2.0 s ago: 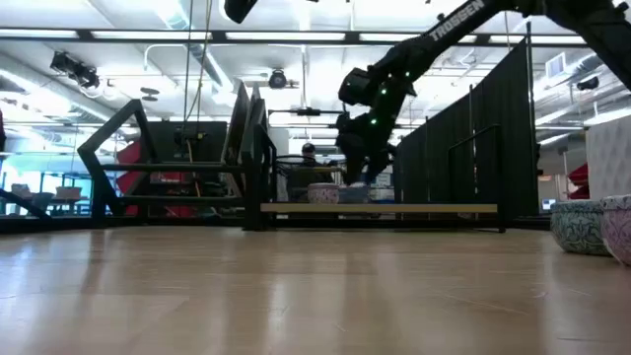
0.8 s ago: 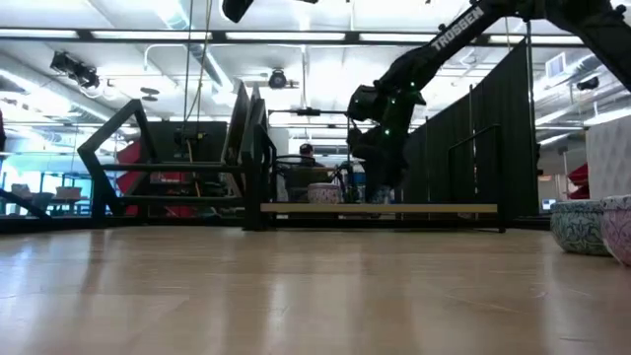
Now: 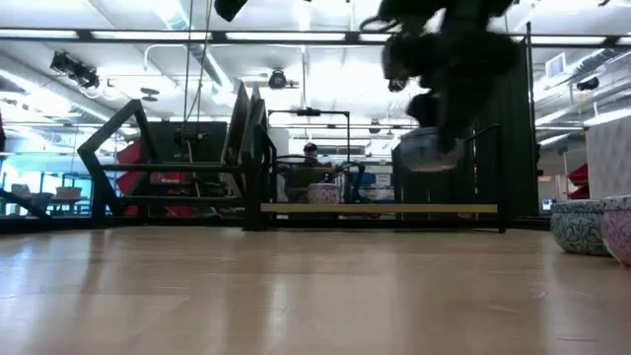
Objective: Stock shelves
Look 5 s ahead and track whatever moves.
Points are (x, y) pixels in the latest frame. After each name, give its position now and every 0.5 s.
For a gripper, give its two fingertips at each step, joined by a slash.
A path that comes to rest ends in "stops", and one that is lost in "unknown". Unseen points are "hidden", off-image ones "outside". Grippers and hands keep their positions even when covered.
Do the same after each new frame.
blue patterned tin: (431, 151) (535, 218) (545, 223) (554, 229) stops
pink patterned tin: (323, 194) (323, 194) (323, 194) (323, 194) (323, 194) (323, 194) (349, 158) (442, 180) (509, 217) (522, 225) (523, 225)
left gripper: outside outside outside outside outside outside outside outside outside (326, 56)/(337, 49) (317, 132)/(329, 129)
right gripper: (443, 156)/(447, 148) (590, 247)/(523, 217) (448, 190)/(425, 177) (307, 134)/(328, 136) (309, 193)/(330, 191) (305, 197)/(321, 194) (334, 159)/(345, 154) (432, 183)/(442, 176) (492, 209)/(485, 199) (447, 103)/(458, 64) (433, 70)/(448, 23)

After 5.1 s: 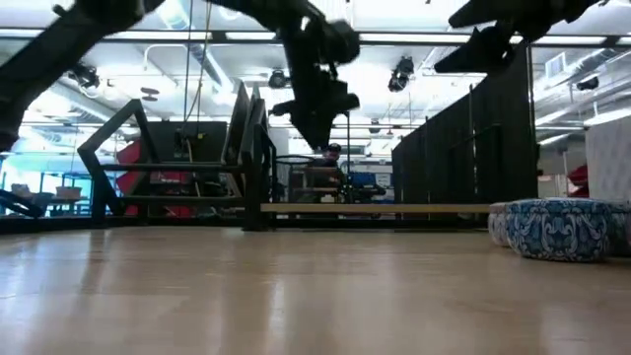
black mesh cup: (295, 179) (295, 179) (308, 165) (329, 141) (400, 97) (466, 90) (481, 148) (499, 178) (517, 183) (535, 189) (545, 192)
left gripper: (314, 151)/(326, 149) (304, 155)/(318, 156) (316, 143)/(328, 144) (342, 119)/(349, 119) (410, 68)/(419, 65) (474, 54)/(485, 49) (490, 113)/(500, 108) (474, 126)/(485, 122) (408, 89)/(420, 86) (343, 53)/(354, 50) (289, 40)/(302, 38)
right gripper: (433, 69)/(448, 22) (429, 84)/(442, 41) outside outside outside outside outside outside outside outside outside

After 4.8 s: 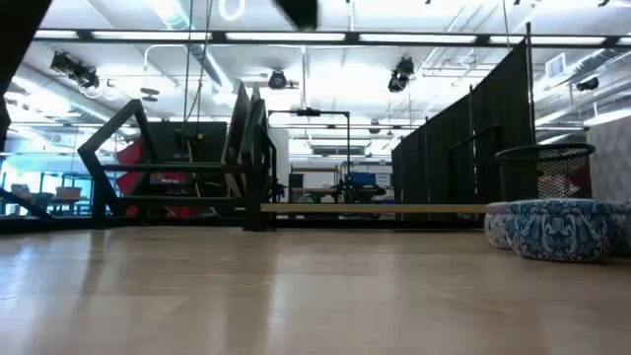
Acadia notebook: (236, 144) (236, 144) (236, 144) (241, 145) (245, 145) (245, 145) (245, 145) (241, 144) (235, 143) (233, 111) (240, 29)
left gripper: (304, 31)/(314, 29) (266, 53)/(282, 51) (228, 75)/(250, 74) (231, 92)/(249, 90) (239, 89)/(255, 87) (235, 90)/(251, 88) (235, 90)/(252, 87) (235, 97)/(247, 94) (235, 106)/(241, 104) (235, 64)/(241, 62) outside

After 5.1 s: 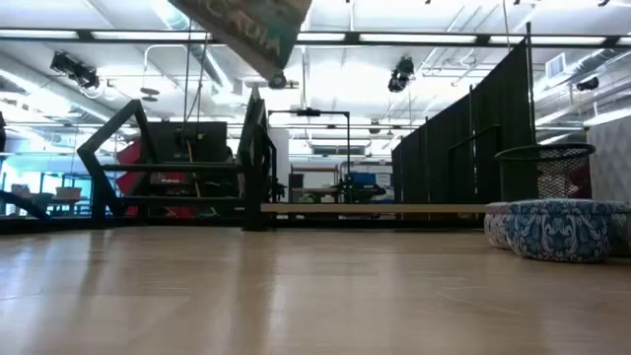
Acadia notebook: (242, 10) (161, 158) (115, 226) (104, 246) (104, 251) stops
gray-blue illustrated notebook: (250, 145) (250, 145) (250, 145) (250, 145) (250, 145) (250, 145) (248, 143) (263, 73) (251, 22) (184, 66) (127, 163)
left gripper: outside (166, 175)/(176, 165) (141, 188)/(150, 179) (159, 108)/(173, 88) (225, 26)/(241, 19) (247, 86)/(270, 75) (254, 95)/(264, 90) outside outside (217, 43)/(227, 37) (185, 121)/(194, 116)

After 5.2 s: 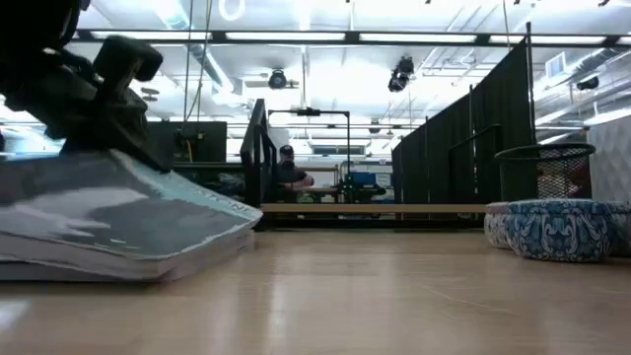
gray-blue illustrated notebook: (107, 216) (99, 199) (105, 223) (112, 247) stops
left gripper: (164, 174)/(173, 168) (156, 160)/(164, 155) (162, 111)/(163, 87) (168, 63)/(163, 19) (209, 12)/(214, 5) (166, 15)/(171, 12) (164, 44)/(166, 38) (166, 65)/(168, 59) (170, 88)/(172, 82) (173, 104)/(175, 97) (172, 98)/(174, 91)
right gripper: outside outside outside (482, 3)/(487, 0) (488, 6)/(491, 1) (502, 29)/(506, 23) (494, 60)/(497, 53) (500, 70)/(503, 64) (492, 93)/(495, 87) (479, 112)/(482, 105) (481, 96)/(484, 89)

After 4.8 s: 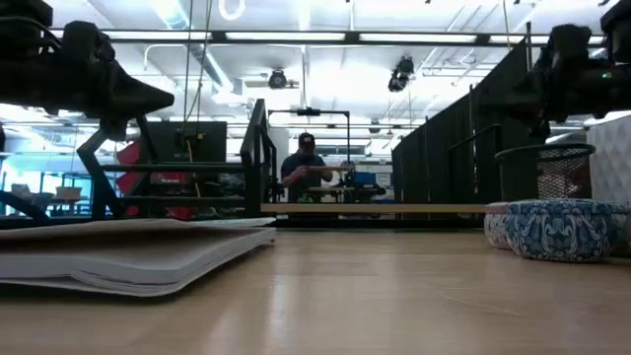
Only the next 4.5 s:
right gripper: (477, 107)/(480, 101) (487, 78)/(490, 72) stops

